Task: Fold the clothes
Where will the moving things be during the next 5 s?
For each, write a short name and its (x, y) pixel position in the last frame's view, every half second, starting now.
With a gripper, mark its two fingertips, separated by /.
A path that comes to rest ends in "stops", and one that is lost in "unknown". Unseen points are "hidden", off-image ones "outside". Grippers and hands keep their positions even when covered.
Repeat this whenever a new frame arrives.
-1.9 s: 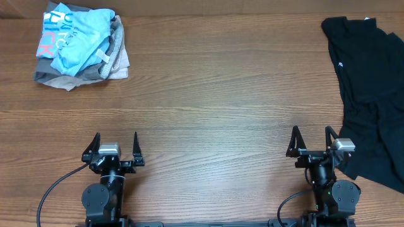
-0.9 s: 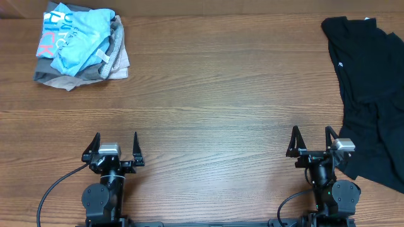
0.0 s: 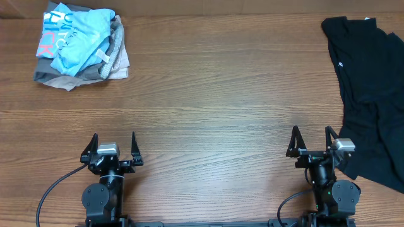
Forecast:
black polo shirt with white logo: (367, 96) (367, 96) (367, 96) (367, 96) (367, 96) (367, 96) (367, 96) (367, 96) (366, 95) (361, 93) (312, 93)
robot's left gripper: (98, 135)/(133, 133) (97, 135)/(132, 133) (102, 130)/(137, 131) (110, 78)/(143, 81) (132, 62)/(158, 64) (181, 50)/(210, 63) (181, 58)/(209, 71) (182, 58)/(210, 70) (182, 57)/(210, 69) (174, 32)/(205, 44) (127, 14)/(163, 19)
robot's right gripper: (296, 127)/(327, 128) (296, 127)/(327, 128) (303, 118)/(335, 120) (307, 50)/(340, 58) (332, 33)/(358, 50) (376, 66)/(389, 85) (380, 86)/(388, 104) (379, 86)/(382, 95) (382, 81)/(382, 82) (364, 55)/(364, 55) (288, 47)/(288, 47)

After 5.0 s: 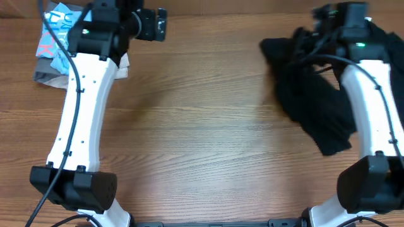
black polo shirt with white logo: (312, 93) (271, 102) (254, 105) (254, 105) (254, 105) (252, 103) (249, 97) (215, 89) (203, 90) (207, 88) (227, 74)
robot's left gripper: (127, 14)/(163, 19) (89, 28)/(125, 25) (113, 46)/(145, 48) (164, 83)/(187, 94) (185, 88)/(199, 102) (201, 84)/(206, 90) (193, 71)/(193, 71) (167, 37)/(168, 37) (166, 38)/(166, 38) (166, 38)/(166, 38) (152, 36)/(152, 36)
robot's right gripper: (288, 47)/(288, 47) (236, 68)/(247, 67) (263, 68)/(282, 70) (291, 73)/(312, 80) (288, 83)/(308, 89) (289, 82)/(307, 88) (290, 83)/(306, 88) (277, 93)/(292, 97) (246, 95)/(261, 95) (251, 90)/(251, 90) (315, 30)/(316, 30)

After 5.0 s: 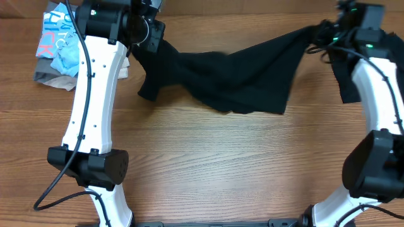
black polo shirt with white logo: (227, 74) (237, 68) (243, 61) (226, 72) (226, 72) (226, 72) (226, 72) (227, 64) (242, 59) (236, 77) (239, 25)
robot's left gripper: (152, 36)/(152, 36) (152, 40)/(152, 40) (152, 40)/(152, 41) (151, 41)/(151, 41) (151, 40)/(151, 40) (151, 40)/(151, 40) (151, 40)/(151, 40) (151, 35)/(151, 35) outside outside outside
robot's right gripper: (315, 30)/(316, 30) (341, 21)/(341, 21) outside (310, 46)/(334, 61) (267, 87)/(281, 93) (271, 93)/(282, 98) (278, 93)/(279, 94) (334, 53)/(334, 53) (383, 27)/(383, 27) outside outside

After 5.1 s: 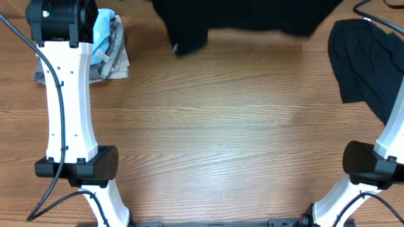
black polo shirt with white logo: (240, 11) (229, 41) (224, 64) (224, 82) stops
robot's left gripper: outside (119, 11)/(119, 11) (133, 53)/(134, 53) (147, 102)/(147, 102) (159, 132)/(159, 132) (157, 106)/(157, 106) (142, 90)/(151, 87) (135, 105)/(159, 103) (147, 121)/(167, 121) (149, 124)/(163, 124) (156, 124)/(157, 124)
robot's right gripper: outside (348, 13)/(348, 13) (333, 61)/(333, 61) (327, 113)/(328, 113) (328, 133)/(328, 133) (319, 96)/(319, 96) (308, 96)/(308, 96) stops

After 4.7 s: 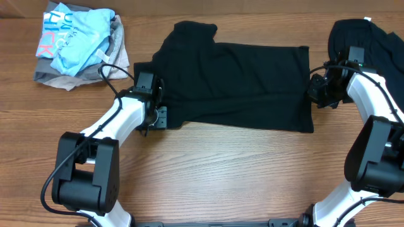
robot's left gripper: (150, 124)/(162, 124) (156, 127)/(156, 127) (149, 113)/(149, 113) (145, 107)/(145, 107) (139, 116)/(139, 116) (138, 111)/(138, 111) (151, 91)/(151, 91) (155, 84)/(155, 84) (147, 85)/(163, 83) (136, 34)/(168, 35) (167, 21)/(191, 26)
robot's right gripper: (306, 97)/(306, 97) (306, 97)/(306, 97) (303, 103)/(303, 103) (316, 107)/(316, 107) (326, 123)/(326, 123) (331, 123)/(331, 123) (324, 113)/(324, 113) (317, 106)/(317, 106) (304, 101)/(326, 112) (309, 76)/(334, 86) (298, 67)/(324, 73)

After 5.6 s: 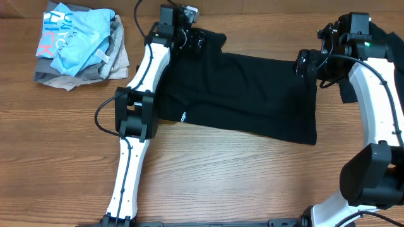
black polo shirt with white logo: (227, 91) (227, 90) (226, 88) (225, 86) (225, 86) (225, 87) (226, 89) (226, 92) (225, 96) (225, 100) (225, 104)
robot's left gripper: (186, 30)/(206, 37) (191, 34)/(192, 35) (185, 13)/(185, 13) (187, 27)/(187, 27) (186, 28)/(187, 28) (180, 31)/(180, 31) (176, 37)/(176, 37) (164, 54)/(164, 54) (154, 55)/(154, 55) (154, 71)/(154, 71) (146, 88)/(171, 93)
robot's right gripper: (294, 68)/(319, 73) (297, 64)/(316, 68) (293, 57)/(312, 61) (289, 58)/(306, 62) (290, 56)/(300, 58) (292, 60)/(293, 60) (301, 56)/(301, 56) (311, 71)/(311, 71) (317, 70)/(317, 70) (304, 105)/(305, 105) (300, 103)/(309, 107)

